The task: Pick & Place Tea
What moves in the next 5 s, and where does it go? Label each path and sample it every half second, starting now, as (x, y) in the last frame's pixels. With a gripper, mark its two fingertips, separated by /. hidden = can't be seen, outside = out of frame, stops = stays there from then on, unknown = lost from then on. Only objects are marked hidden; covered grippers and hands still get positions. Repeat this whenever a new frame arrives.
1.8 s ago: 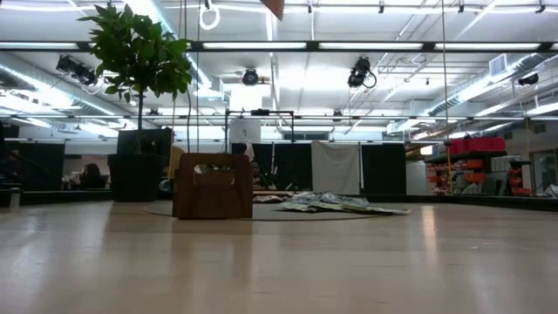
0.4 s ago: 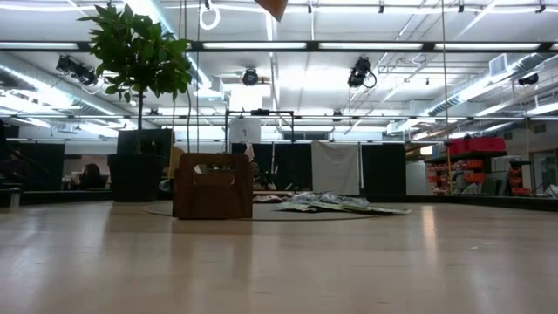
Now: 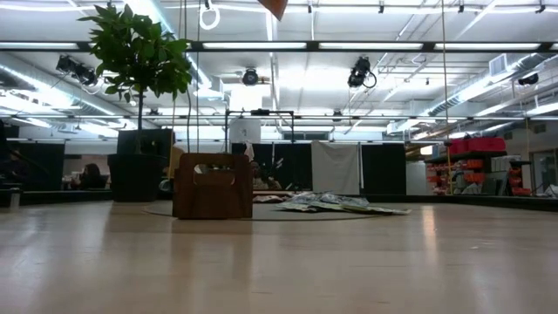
orange tea packet: (275, 0) (270, 0) (270, 0) (272, 0) (279, 6) (284, 14) (280, 11) (277, 10) (277, 10) (269, 11) (260, 12)

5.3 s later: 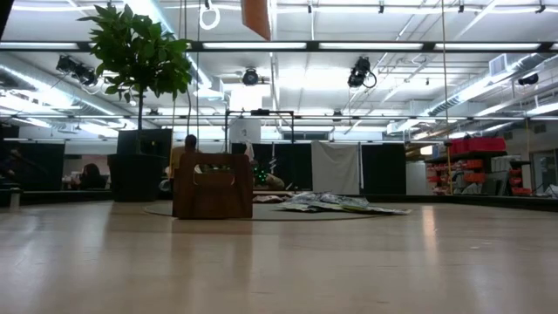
orange tea packet: (255, 10) (265, 67) (264, 96) (266, 94) (262, 62) (232, 62) (200, 107) (227, 136) (221, 160) (231, 162) (238, 164)
robot's left gripper: outside (266, 46)/(266, 46) (266, 79)/(266, 79) (267, 77)/(267, 77) (265, 41)/(265, 41) (168, 64)/(168, 64) (203, 95)/(203, 95) (225, 119)/(225, 119) (223, 146)/(223, 146) (250, 141)/(254, 140) (248, 143)/(262, 139)

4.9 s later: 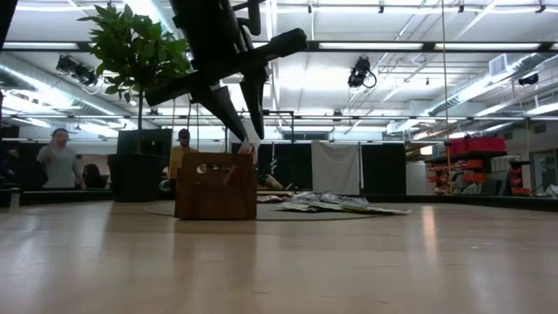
robot's left gripper: (248, 143)/(262, 139) (263, 105)/(277, 99) (245, 76)/(255, 75) (238, 78)/(246, 78) (236, 82)/(244, 81) (236, 82)/(244, 81) (238, 82)/(247, 81) stops
robot's right gripper: outside outside (398, 78)/(385, 81) (379, 180)/(368, 176) (403, 212)/(390, 206) (391, 214)/(381, 210) (392, 221)/(392, 221) (386, 175)/(386, 175) (395, 173)/(382, 173) (403, 218)/(383, 208) (406, 222)/(395, 218)

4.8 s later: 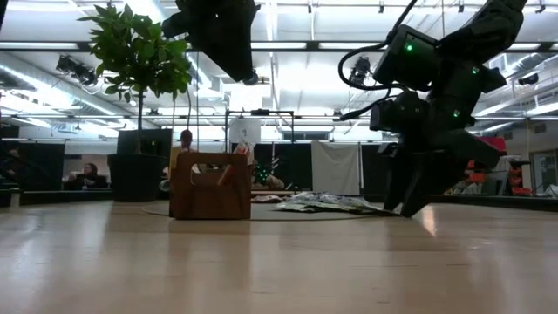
yellow tea packet: (374, 208) (380, 207) (380, 191) (361, 129) (350, 92) (344, 68) (337, 50) (331, 47) (345, 214) stops
robot's left gripper: (241, 81)/(250, 80) (242, 81)/(251, 80) (242, 81)/(251, 79) (246, 80)/(255, 78) (295, 45)/(304, 40) (323, 44)/(331, 33) (327, 36)/(332, 23) (319, 43)/(326, 31) (311, 50)/(318, 37) (299, 49)/(306, 36) (255, 92)/(260, 87)
robot's right gripper: (407, 222)/(390, 215) (402, 221)/(401, 220) (404, 196)/(403, 196) (375, 120)/(375, 120) (367, 93)/(367, 93) (365, 78)/(365, 78) (360, 66)/(360, 66) (354, 53)/(354, 53) (360, 59)/(360, 59) (406, 95)/(388, 90) (381, 123)/(364, 117)

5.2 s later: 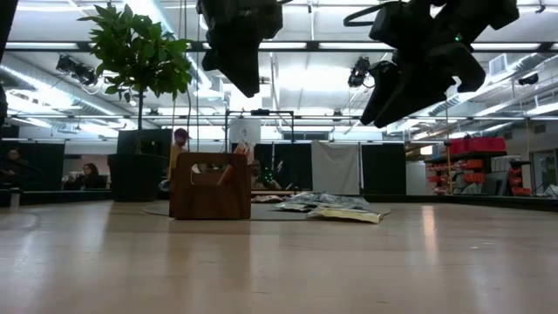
robot's left gripper: (252, 98)/(256, 94) (265, 91)/(273, 85) (273, 74)/(282, 66) (289, 70)/(297, 62) (288, 76)/(296, 68) (321, 139)/(337, 127) (342, 113)/(354, 103) (260, 44)/(268, 39) (232, 15)/(239, 10) (226, 13)/(233, 8) (229, 12)/(235, 7)
robot's right gripper: (375, 125)/(362, 122) (388, 125)/(375, 126) (415, 123)/(398, 124) (399, 126)/(385, 122) (420, 133)/(407, 135) (448, 52)/(438, 79) (446, 45)/(435, 74) (399, 96)/(381, 124) (361, 170)/(358, 176) (356, 202)/(359, 198) (366, 229)/(369, 218)

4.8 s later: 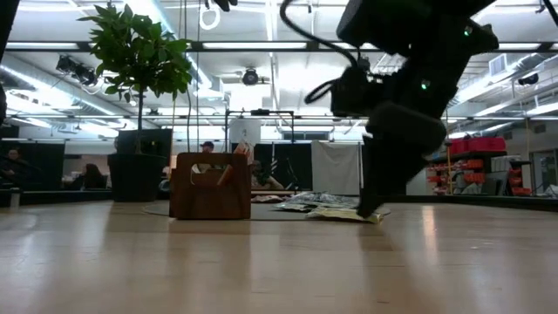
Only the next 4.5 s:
yellow tea packet: (345, 214) (350, 199) (358, 176) (367, 81) hidden hidden hidden hidden (310, 0) (260, 31)
round grey mat: (266, 210) (269, 211) (274, 211) (281, 212) stops
pile of silvery tea packets: (321, 202) (323, 203) (329, 204) (336, 204) stops
robot's left gripper: (228, 12)/(235, 7) (229, 12)/(236, 6) (229, 12)/(236, 6) (239, 6)/outside outside outside outside outside outside (250, 12)/(250, 12)
robot's right gripper: (362, 217)/(365, 208) (368, 229)/(370, 220) (380, 209)/(380, 209) (376, 105)/(376, 105) outside outside outside outside outside outside

